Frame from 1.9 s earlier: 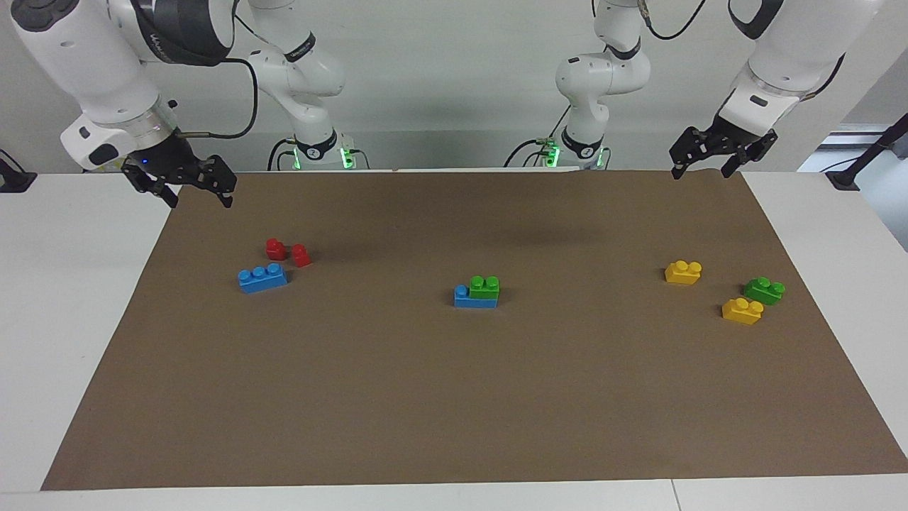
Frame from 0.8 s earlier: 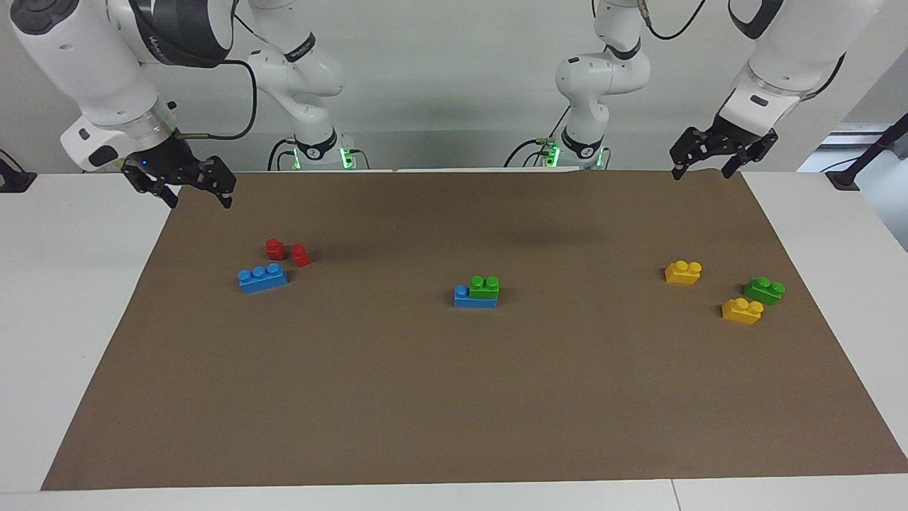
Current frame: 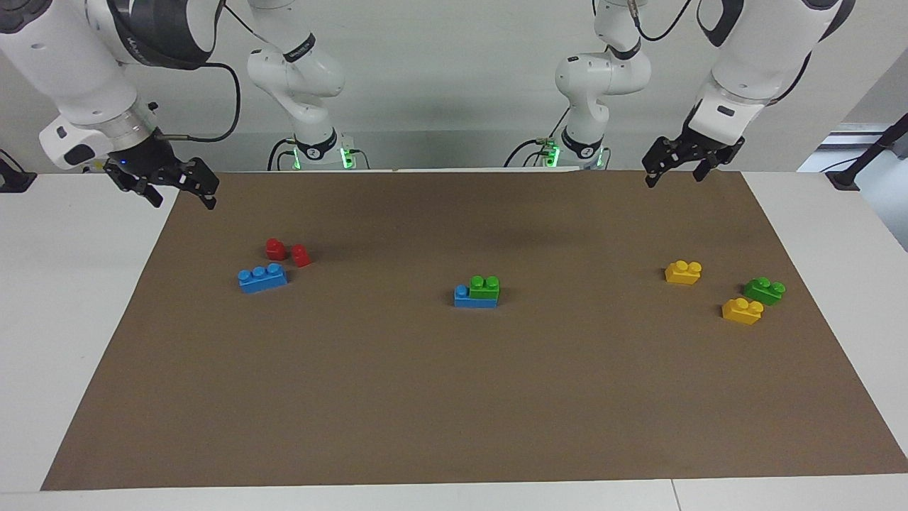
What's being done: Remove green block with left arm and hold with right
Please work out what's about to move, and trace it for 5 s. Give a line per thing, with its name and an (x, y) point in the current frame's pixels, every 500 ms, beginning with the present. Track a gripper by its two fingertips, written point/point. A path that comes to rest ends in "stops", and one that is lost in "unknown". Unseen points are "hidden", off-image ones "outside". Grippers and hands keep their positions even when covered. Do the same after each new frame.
robot's left gripper: (652, 184)/(696, 177) (609, 190)/(644, 174) (562, 208)/(578, 183) (526, 230)/(530, 202) (513, 267)/(510, 235) (505, 290)/(499, 257) (498, 305)/(492, 272) stops
robot's right gripper: (161, 204)/(210, 206) (202, 220)/(232, 242) (280, 238)/(285, 273) (339, 247)/(338, 283) (383, 257)/(379, 293) (412, 263)/(411, 298) (423, 269)/(423, 302) (444, 274)/(444, 307) (456, 277)/(457, 309) (458, 278)/(460, 309) (461, 292)/(461, 303)

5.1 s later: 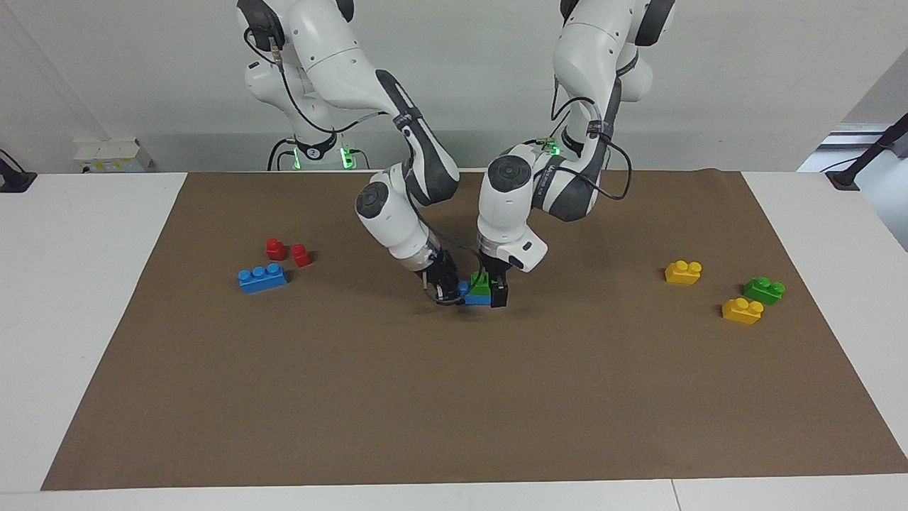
green block: (484, 285) (485, 284) (487, 285) (524, 280) (584, 273) (647, 279) (681, 286) (691, 297) (690, 309) stops
long blue block: (477, 295) (478, 294) (479, 297) (461, 299) (428, 299) (329, 301) (303, 302) (300, 304) (307, 304) stops
robot's left gripper: (496, 307)/(490, 274) (494, 304)/(490, 281) (492, 298)/(490, 286) (531, 286)/(527, 273) (590, 285)/(588, 271) (655, 293)/(655, 279) (689, 301)/(690, 289) (699, 312)/(702, 301) (695, 326)/(697, 315) (696, 332)/(704, 306) (697, 332)/(705, 304)
robot's right gripper: (461, 292)/(462, 303) (464, 291)/(464, 302) (462, 295)/(463, 306) (464, 294)/(464, 306) (415, 298)/(415, 312) (314, 300)/(313, 314) (291, 300)/(289, 314) (288, 301)/(286, 314) (298, 299)/(296, 314) (286, 281)/(282, 316) (240, 244)/(253, 272)

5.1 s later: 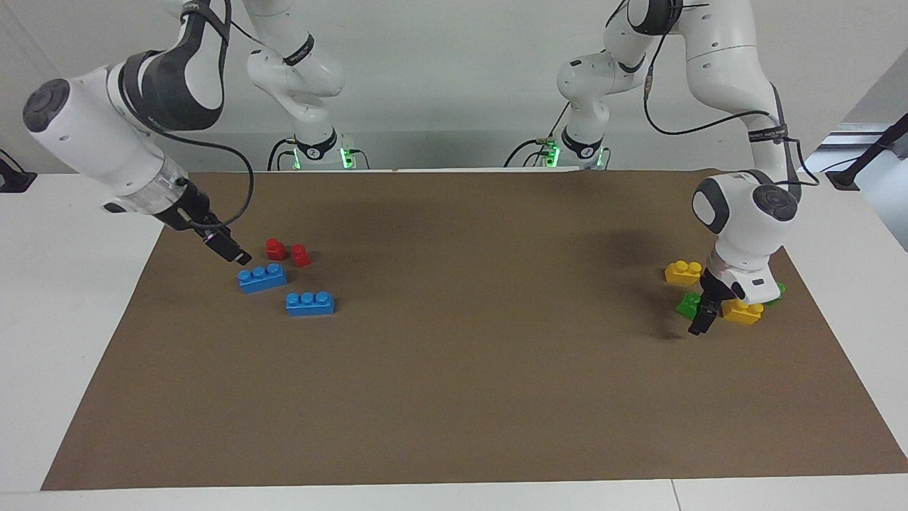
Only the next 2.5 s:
robot's left gripper: (696, 332)/(705, 304) (702, 323)/(712, 294) (707, 291)/(725, 264) (698, 248)/(732, 231) (685, 199)/(730, 194) (679, 181)/(723, 180)
robot's right gripper: (228, 236)/(247, 260) (201, 195)/(244, 200) (188, 199)/(237, 204) (180, 204)/(229, 209) stops

